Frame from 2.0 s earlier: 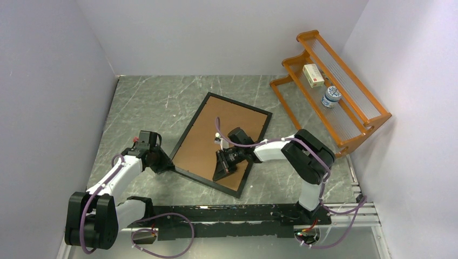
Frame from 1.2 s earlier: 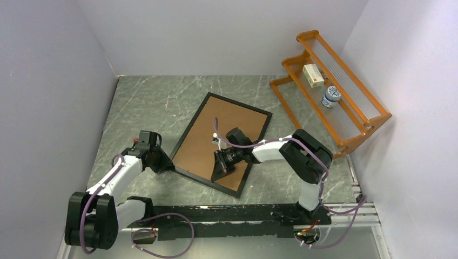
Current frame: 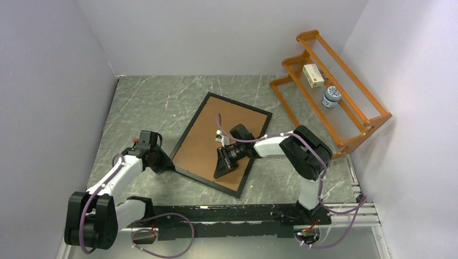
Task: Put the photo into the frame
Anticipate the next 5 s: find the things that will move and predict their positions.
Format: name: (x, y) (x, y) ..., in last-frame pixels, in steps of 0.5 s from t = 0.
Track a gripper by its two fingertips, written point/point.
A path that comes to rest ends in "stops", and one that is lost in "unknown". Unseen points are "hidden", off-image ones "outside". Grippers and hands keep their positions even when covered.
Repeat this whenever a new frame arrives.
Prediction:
black picture frame with sunflower photo: (221, 141) (221, 141) (220, 141) (216, 140) (210, 141) (212, 143) (214, 143) (218, 142) (223, 142) stops
robot's left gripper: (168, 168)/(172, 165) (164, 166)/(170, 161) (156, 152)/(162, 147) (160, 141)/(170, 134) (165, 134)/(172, 129) (168, 139)/(171, 136) (168, 151)/(170, 148) (181, 163)/(183, 161) (188, 165)/(190, 163) (166, 173)/(172, 166) (160, 176)/(167, 168)
robot's right gripper: (215, 176)/(216, 176) (229, 158)/(232, 158) (249, 156)/(259, 159) (239, 159)/(246, 161) (231, 167)/(236, 169) (240, 161)/(247, 164) (246, 151)/(251, 152) (248, 136)/(259, 137) (212, 136)/(222, 135) (183, 152)/(197, 148) (191, 155)/(195, 153)

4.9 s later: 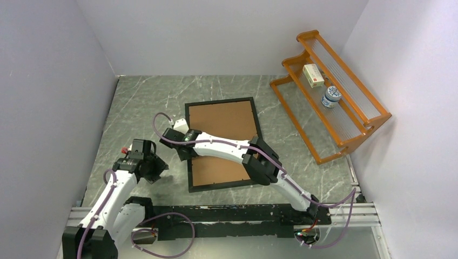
black picture frame with sunflower photo: (225, 142) (231, 141) (233, 141) stops
robot's left gripper: (160, 176)/(167, 168) (164, 174)/(170, 167) (171, 173)/(177, 165) (183, 171)/(189, 164) (193, 172)/(199, 164) (191, 171)/(196, 165) (192, 170)/(197, 164) (194, 170)/(199, 163) (199, 170)/(204, 164) (202, 170)/(206, 164) (197, 170)/(204, 163)
robot's right gripper: (188, 155)/(195, 152) (198, 157)/(203, 156) (200, 158)/(204, 157) (200, 157)/(204, 157) (204, 153)/(204, 153) (203, 156)/(210, 155) (202, 159)/(208, 157) (205, 158)/(205, 158) (204, 158)/(205, 158) (202, 153)/(202, 153) (253, 139)/(269, 140)

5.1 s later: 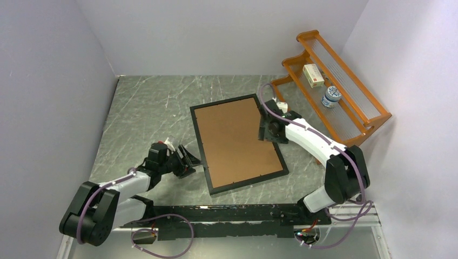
black picture frame with sunflower photo: (236, 141) (236, 141) (235, 141) (230, 143) (226, 145) (221, 146) stops
robot's left gripper: (195, 169)/(202, 162) (200, 166)/(207, 158) (202, 166)/(208, 158) (196, 167)/(202, 161) (190, 165)/(197, 160) (185, 165)/(192, 160) (184, 173)/(191, 168) (172, 174)/(182, 165) (170, 171)/(180, 162) (172, 168)/(180, 159) (175, 172)/(184, 161)
robot's right gripper: (264, 139)/(279, 141) (266, 145)/(284, 149) (262, 147)/(278, 153) (255, 150)/(270, 153) (248, 149)/(263, 152) (245, 150)/(260, 153) (248, 160)/(266, 160) (218, 191)/(230, 176) (202, 207)/(205, 191) (198, 210)/(198, 199) (197, 207)/(197, 196)

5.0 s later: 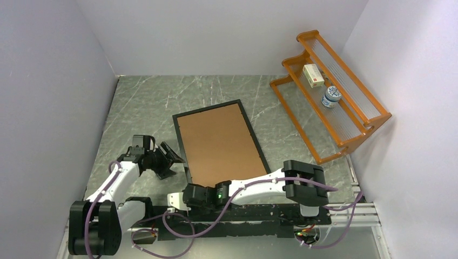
black picture frame with sunflower photo: (220, 149) (220, 149) (221, 148) (221, 145) (223, 142) (220, 138) (209, 131) (192, 123) (183, 115) (186, 113) (191, 113)
robot's left gripper: (175, 172)/(184, 161) (177, 172)/(185, 161) (182, 175)/(190, 164) (189, 176)/(197, 166) (196, 170)/(199, 165) (194, 160)/(197, 156) (179, 138)/(184, 136) (166, 123)/(171, 122) (160, 104)/(166, 105) (171, 109)/(177, 110) (181, 111)/(186, 112)
robot's right gripper: (197, 207)/(197, 196) (197, 202)/(197, 198) (197, 199)/(197, 198) (197, 194)/(197, 192) (197, 192)/(198, 189) (195, 188)/(201, 167) (219, 125)/(235, 120) (220, 119)/(234, 122) (205, 99)/(219, 104) (198, 83)/(214, 92) (198, 77)/(214, 86)

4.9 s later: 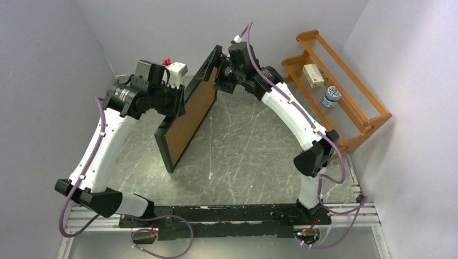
black picture frame with sunflower photo: (190, 112) (196, 118) (216, 134) (214, 153) (214, 157) (215, 158) (216, 158) (218, 157) (220, 157) (219, 153) (216, 146)
robot's left gripper: (180, 110)/(186, 112) (189, 117)/(202, 123) (194, 116)/(208, 121) (173, 154)/(190, 148) (169, 164)/(186, 155) (156, 177)/(173, 163) (155, 194)/(170, 177) (166, 194)/(180, 179) (168, 186)/(183, 174) (165, 159)/(179, 149) (166, 128)/(179, 120)
robot's right gripper: (197, 77)/(214, 86) (208, 80)/(221, 88) (244, 117)/(248, 120) (246, 143)/(250, 146) (243, 145)/(252, 151) (256, 144)/(269, 152) (250, 119)/(264, 126) (239, 111)/(254, 114) (243, 121)/(258, 124) (255, 134)/(269, 139) (252, 145)/(266, 151)

